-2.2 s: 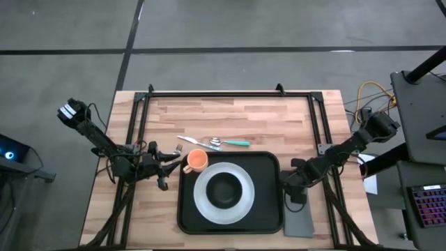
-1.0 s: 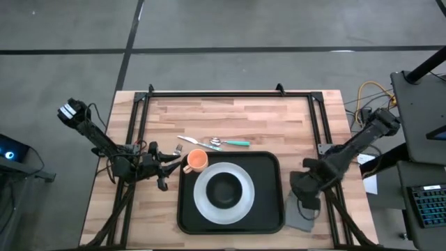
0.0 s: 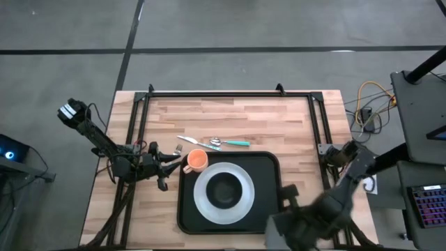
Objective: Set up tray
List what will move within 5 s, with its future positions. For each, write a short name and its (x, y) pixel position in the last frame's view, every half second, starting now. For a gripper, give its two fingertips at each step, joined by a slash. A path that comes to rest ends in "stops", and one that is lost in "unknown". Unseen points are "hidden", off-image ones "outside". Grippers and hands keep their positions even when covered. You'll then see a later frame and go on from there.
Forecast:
gray cloth napkin: (281, 238) (275, 220) (270, 202) (267, 189) (266, 185) stops
robot's right gripper: (284, 218)/(284, 217) (277, 199)/(277, 199) (269, 181)/(268, 181) (268, 168)/(268, 167) (259, 163)/(258, 158) (263, 186)/(263, 181) (269, 175)/(269, 172) (269, 169)/(269, 167) (265, 165)/(265, 162) stops

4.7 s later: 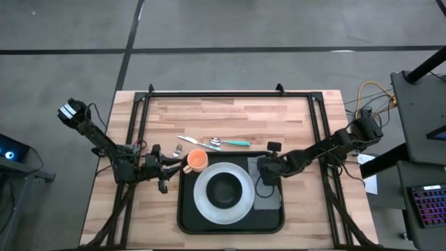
gray cloth napkin: (264, 183) (265, 184) (265, 184) (264, 186) (264, 190) (263, 193) stops
robot's left gripper: (182, 161)/(183, 165) (182, 161)/(183, 165) (182, 161)/(183, 165) (182, 161)/(183, 165) (182, 161)/(183, 165) (182, 161)/(183, 165) (182, 161)/(183, 165) (182, 158)/(183, 163) (176, 148)/(179, 151) (174, 143)/(178, 146) (181, 126)/(185, 130)
robot's right gripper: (262, 163)/(262, 161) (262, 165)/(262, 163) (267, 193)/(267, 190) (265, 196)/(265, 193) (262, 200)/(262, 198) (266, 206)/(266, 204) (257, 194)/(257, 191) (246, 174)/(246, 169) (238, 145)/(238, 138) (239, 137)/(239, 130) (243, 112)/(245, 105)

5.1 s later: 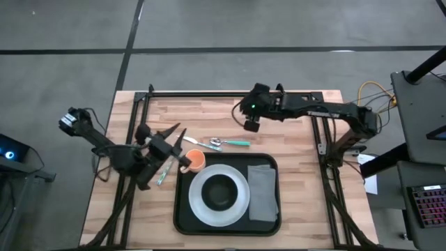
robot's left gripper: (181, 123)/(186, 127) (184, 161)/(186, 166) (180, 155)/(181, 160) (159, 141)/(162, 143) (154, 150)/(159, 153) (151, 164)/(160, 168) (159, 170)/(167, 175) (162, 172)/(170, 177) (160, 173)/(167, 178) (155, 180)/(162, 184) (158, 181)/(165, 185)
robot's right gripper: (245, 110)/(247, 102) (254, 109)/(256, 101) (255, 109)/(257, 102) stops

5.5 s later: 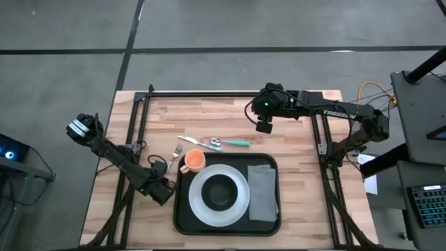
fork with teal handle: (170, 164) (172, 156) (175, 141) (184, 134) (190, 130) (195, 133) (199, 138) (200, 138) (200, 138) (200, 140) (209, 137)
robot's left gripper: (160, 178)/(164, 180) (165, 170)/(166, 170) (167, 156)/(168, 157) (182, 143)/(183, 144) (187, 133)/(189, 134) (193, 136)/(194, 136) (198, 140)/(200, 141) stops
robot's right gripper: (256, 111)/(258, 105) (256, 112)/(257, 106) (249, 112)/(251, 105) (231, 119)/(233, 112) (220, 129)/(222, 122) (207, 137)/(208, 129) (203, 135)/(205, 126) (204, 134)/(205, 128) (204, 132)/(204, 129) (198, 133)/(199, 129) (196, 132)/(197, 132)

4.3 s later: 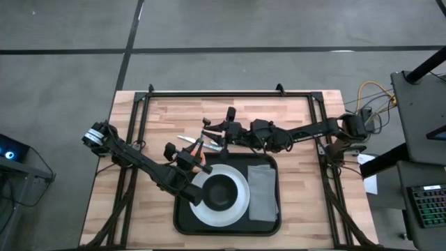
fork with teal handle: (200, 139) (200, 142) (223, 131) (253, 150) (260, 176) (256, 197) stops
robot's left gripper: (201, 138)/(202, 139) (201, 138)/(202, 139) (196, 136)/(203, 141) (192, 134)/(202, 141) (193, 134)/(202, 142) (193, 135)/(203, 142) (193, 136)/(203, 144) (193, 139)/(201, 148) (193, 141)/(202, 149) (194, 144)/(202, 153) (194, 144)/(202, 153)
robot's right gripper: (202, 131)/(203, 129) (196, 133)/(196, 132) (214, 123)/(215, 122) (246, 156)/(246, 155) (254, 181)/(254, 181) (249, 206)/(249, 206) (251, 197)/(252, 197) (259, 194)/(259, 194) (255, 196)/(256, 196) (255, 200)/(257, 199) (259, 205)/(263, 203)

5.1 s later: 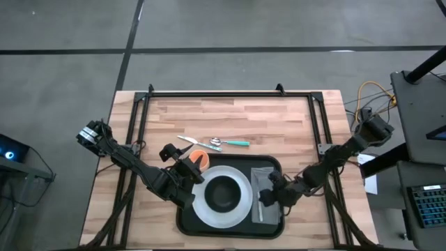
robot's right gripper: (259, 200)/(262, 198) (253, 188)/(257, 186) (250, 183)/(253, 182) (252, 185)/(256, 183) (255, 183)/(259, 181) (263, 181)/(267, 177) (263, 194)/(267, 190) (262, 194)/(265, 190) (260, 195)/(263, 191) (255, 196)/(258, 192) (257, 189)/(260, 184)

